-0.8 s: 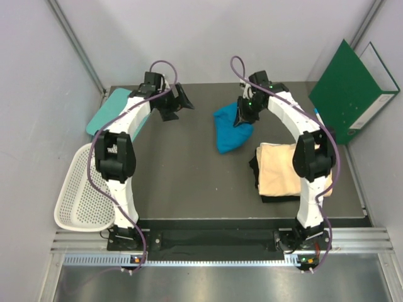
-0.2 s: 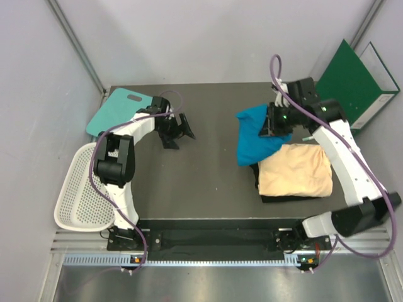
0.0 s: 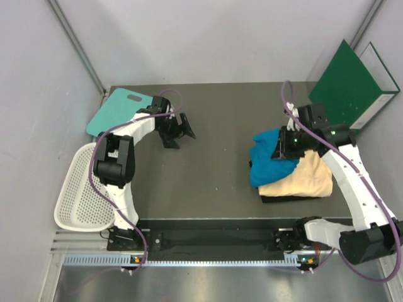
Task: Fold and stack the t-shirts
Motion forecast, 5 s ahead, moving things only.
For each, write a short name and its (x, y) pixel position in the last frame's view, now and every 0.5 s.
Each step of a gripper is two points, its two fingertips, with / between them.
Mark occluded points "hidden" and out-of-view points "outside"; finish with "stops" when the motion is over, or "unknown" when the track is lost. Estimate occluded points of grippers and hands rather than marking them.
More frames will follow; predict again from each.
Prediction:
blue t-shirt: (273, 158) (280, 160) (285, 162) (288, 163) (290, 164) (292, 165) (292, 165) (293, 165) (292, 164) stops
robot's left gripper: (180, 147)/(196, 138) (183, 148)/(198, 139) (187, 149)/(203, 140) (193, 147)/(209, 139) (243, 133)/(258, 128) (263, 143)/(273, 139) (272, 154)/(282, 152) (281, 157)/(281, 157) (277, 153)/(277, 153) (266, 163)/(268, 162) (242, 152)/(261, 151)
robot's right gripper: (274, 157)/(277, 157) (293, 167)/(296, 168) (304, 167)/(308, 168) (303, 163)/(327, 174) (307, 147)/(331, 159) (298, 139)/(318, 151) (299, 136)/(319, 150) (293, 142)/(311, 155) (290, 141)/(307, 154) (288, 137)/(305, 149) (289, 116)/(308, 125)

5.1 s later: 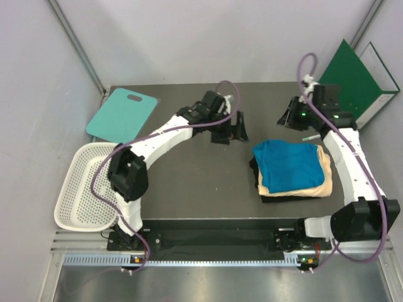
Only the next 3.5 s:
blue t-shirt: (289, 165) (290, 166) (293, 167) (305, 172) (317, 177) (323, 180) (325, 183) (327, 185)
peach t-shirt: (295, 171) (295, 171) (297, 172) (308, 178) (319, 184) (325, 187) (326, 189) (328, 191)
black t-shirt: (287, 176) (287, 176) (290, 177) (300, 181) (311, 186) (316, 189) (318, 191) (319, 193)
robot's left gripper: (229, 143)/(248, 141) (174, 138)/(193, 131) (175, 147)/(193, 141) (175, 148)/(194, 141) (176, 148)/(195, 141) stops
robot's right gripper: (279, 122)/(283, 124) (236, 154)/(236, 154) (249, 175)/(249, 175) (265, 178)/(265, 178) (282, 181)/(282, 181) (279, 187)/(279, 187) (277, 195)/(277, 195) (283, 189)/(283, 189)

